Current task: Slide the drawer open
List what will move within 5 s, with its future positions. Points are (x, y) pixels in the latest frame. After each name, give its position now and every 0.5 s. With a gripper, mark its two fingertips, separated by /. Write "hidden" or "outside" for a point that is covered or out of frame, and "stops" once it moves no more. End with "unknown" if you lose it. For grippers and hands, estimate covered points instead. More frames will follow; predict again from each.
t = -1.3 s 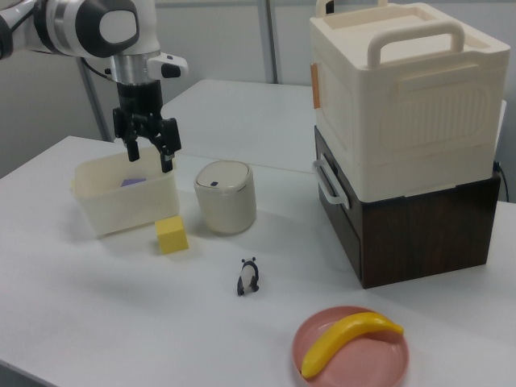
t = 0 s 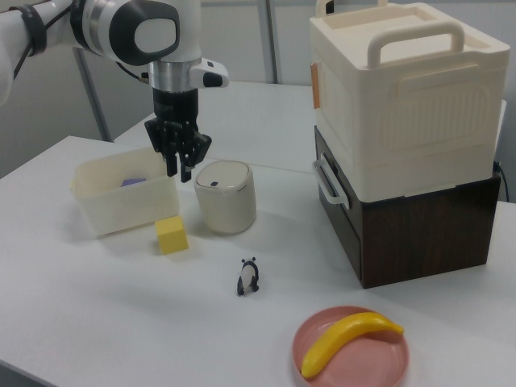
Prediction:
wooden drawer with white handle: (342, 185) (342, 185) (342, 185) (342, 185) (342, 185) (342, 185) (342, 185) (342, 185) (338, 187) (325, 190) (313, 194)
gripper: (190, 182)/(175, 177) (189, 180)/(182, 177) (192, 179)/(184, 177) (199, 181)/(192, 178) (231, 176)/(223, 174) (305, 152)/(292, 154) (329, 184)/(318, 187) (332, 186)/(321, 189) (337, 196)/(327, 199) (313, 196)/(302, 198) (271, 201)/(260, 204)

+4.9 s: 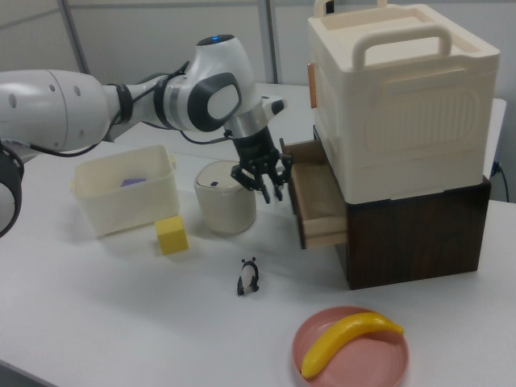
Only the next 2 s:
wooden drawer with white handle: (314, 193) (309, 194) (304, 194) (298, 194) (298, 194)
gripper: (282, 200)/(272, 203) (258, 201)/(246, 203) (256, 151)/(220, 154) (204, 165)/(170, 158) (201, 169)/(169, 160)

